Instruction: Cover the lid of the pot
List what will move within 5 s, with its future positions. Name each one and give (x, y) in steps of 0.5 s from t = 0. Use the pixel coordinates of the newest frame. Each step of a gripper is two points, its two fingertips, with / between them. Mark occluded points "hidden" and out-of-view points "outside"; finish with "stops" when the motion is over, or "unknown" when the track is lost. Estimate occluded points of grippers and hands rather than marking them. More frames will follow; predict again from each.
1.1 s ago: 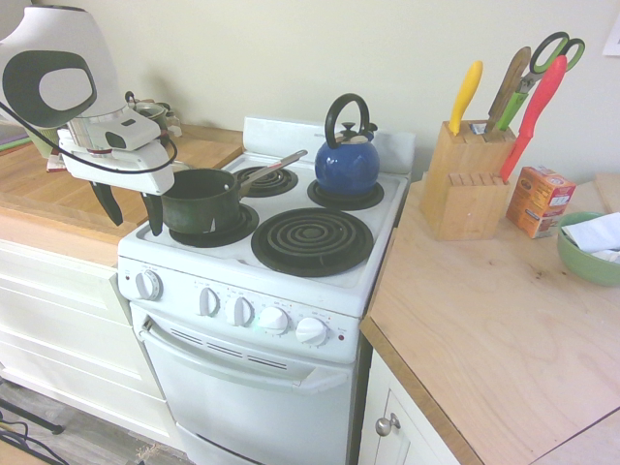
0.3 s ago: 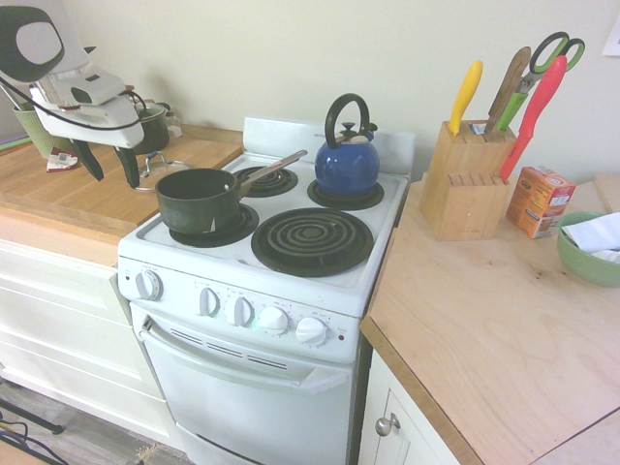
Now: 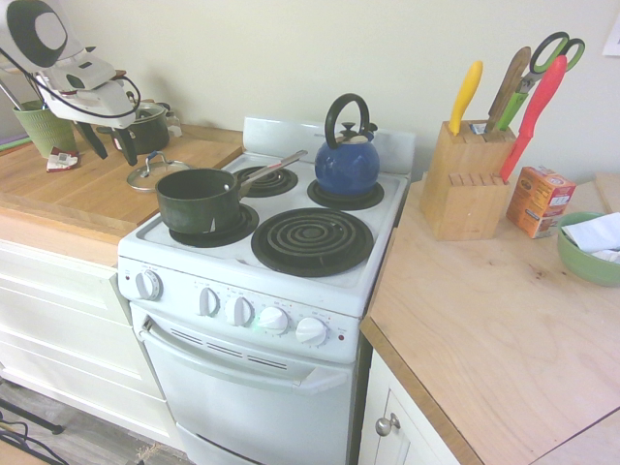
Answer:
glass pot lid: (159, 174) (159, 174) (159, 174) (159, 174) (162, 174) (163, 167) (161, 155) (166, 139) (182, 141) (192, 167) (199, 173)
gripper: (135, 161)/(110, 155) (164, 155)/(145, 148) (171, 161)/(152, 156) (167, 168)/(148, 164) (167, 167)/(153, 164) (169, 166)/(163, 165) (168, 164)/(168, 164) (167, 121)/(167, 121) (180, 129)/(180, 129) (196, 155)/(196, 155) (202, 160)/(202, 160)

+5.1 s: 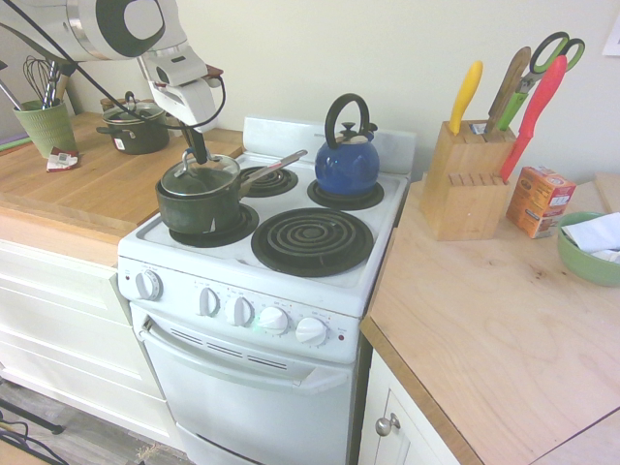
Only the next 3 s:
gripper: (203, 160)/(203, 160) (203, 163)/(203, 163) (196, 159)/(196, 159) (194, 161)/(194, 161) (192, 170)/(192, 170) stops

